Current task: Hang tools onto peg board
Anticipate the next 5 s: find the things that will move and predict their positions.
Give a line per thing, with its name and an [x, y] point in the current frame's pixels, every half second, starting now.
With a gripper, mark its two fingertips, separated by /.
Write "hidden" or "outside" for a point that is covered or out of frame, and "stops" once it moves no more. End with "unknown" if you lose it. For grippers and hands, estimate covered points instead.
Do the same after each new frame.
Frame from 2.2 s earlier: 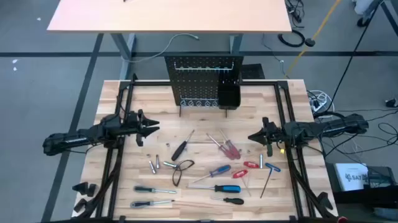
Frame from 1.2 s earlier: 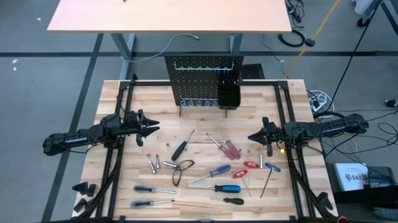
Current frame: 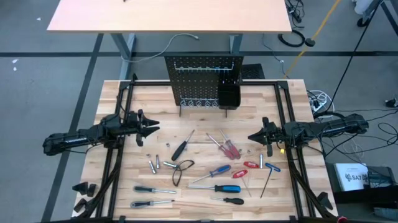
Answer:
robot's left gripper: [160, 124]/[160, 128] [160, 124]/[160, 128] [160, 124]/[160, 128] [160, 124]/[160, 128] [160, 122]/[160, 126] [156, 116]/[156, 121] [159, 120]/[159, 126] [165, 130]/[165, 136] [165, 140]/[164, 146] [175, 143]/[175, 149] [182, 137]/[182, 143]
robot's right gripper: [248, 138]/[248, 138] [248, 138]/[248, 138] [248, 138]/[248, 138] [247, 136]/[247, 136] [248, 129]/[248, 129] [250, 127]/[250, 124] [247, 144]/[246, 138] [245, 165]/[244, 160] [234, 168]/[233, 163] [228, 169]/[227, 163] [230, 165]/[230, 158]

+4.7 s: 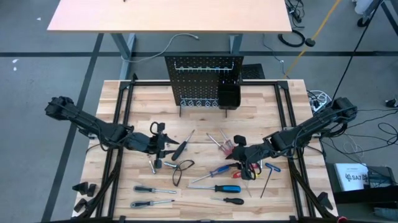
robot's left gripper: [180, 144]/[180, 150] [181, 134]/[182, 140] [181, 130]/[182, 136] [179, 131]/[180, 137] [177, 130]/[178, 136] [177, 131]/[178, 137] [177, 131]/[178, 137] [177, 134]/[179, 139] [181, 143]/[182, 148] stops
robot's right gripper: [227, 166]/[226, 160] [234, 163]/[235, 154] [242, 162]/[248, 155] [236, 163]/[240, 156] [238, 160]/[245, 155] [236, 150]/[242, 144] [225, 155]/[230, 148] [211, 159]/[213, 150] [215, 161]/[215, 152] stops

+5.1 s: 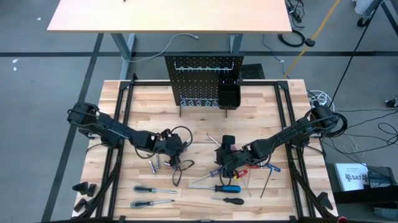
robot's right gripper: [215, 161]/[215, 151] [215, 161]/[215, 151] [215, 161]/[215, 151] [215, 161]/[215, 152] [216, 166]/[216, 156] [224, 168]/[225, 159] [219, 171]/[220, 161] [213, 171]/[212, 161] [210, 172]/[210, 162] [204, 170]/[203, 160] [201, 164]/[201, 154]

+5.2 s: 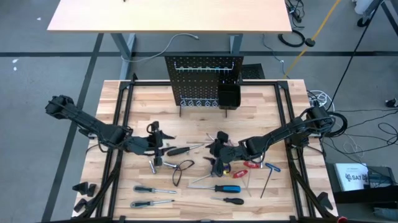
robot's right gripper: [204, 157]/[207, 147] [224, 151]/[229, 144] [228, 151]/[234, 145] [230, 148]/[237, 142] [231, 153]/[238, 146] [219, 161]/[224, 154] [221, 186]/[221, 176] [230, 201]/[231, 192] [234, 203]/[234, 195] [238, 210]/[238, 202] [235, 207]/[236, 199]

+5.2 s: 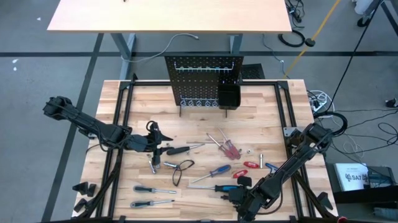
short black-handled screwdriver: [228, 199] [228, 199] [228, 199] [228, 196] [217, 186] [202, 175] [188, 164] [182, 160] [178, 157] [175, 154] [176, 148]
robot's left gripper: [173, 140]/[174, 148] [173, 140]/[174, 148] [174, 141]/[174, 149] [174, 141]/[175, 149] [178, 148]/[175, 156] [182, 151]/[180, 155] [182, 152]/[180, 157] [179, 158]/[177, 163] [177, 162]/[175, 167] [177, 162]/[175, 166] [178, 160]/[178, 160]
robot's right gripper: [234, 207]/[235, 198] [236, 205]/[237, 197] [235, 201]/[236, 195] [237, 199]/[237, 193] [231, 177]/[230, 173] [209, 150]/[207, 148] [196, 154]/[194, 152] [192, 153]/[189, 151] [190, 146]/[188, 144] stops

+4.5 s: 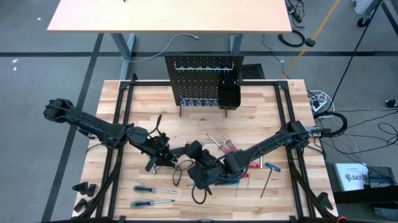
short black-handled screwdriver: [175, 154] [176, 148] [178, 142] [182, 138] [194, 138] [202, 141] [204, 142] [205, 143] [205, 142] [216, 141] [219, 132]
robot's left gripper: [177, 162]/[175, 166] [178, 160]/[178, 160] [180, 146]/[180, 146] [181, 137]/[181, 138] [199, 144]/[199, 145] [203, 146]/[203, 146] [205, 146]/[205, 146] [205, 146]/[205, 147] [205, 143]/[205, 148] [186, 134]/[187, 139] [176, 124]/[177, 129]
robot's right gripper: [189, 147]/[187, 144] [189, 148]/[185, 144] [220, 138]/[223, 124] [234, 149]/[234, 136] [216, 152]/[217, 136] [208, 149]/[209, 134] [199, 149]/[201, 134] [199, 146]/[201, 135] [201, 141]/[202, 138] [218, 141]/[219, 138] [217, 127]/[219, 125]

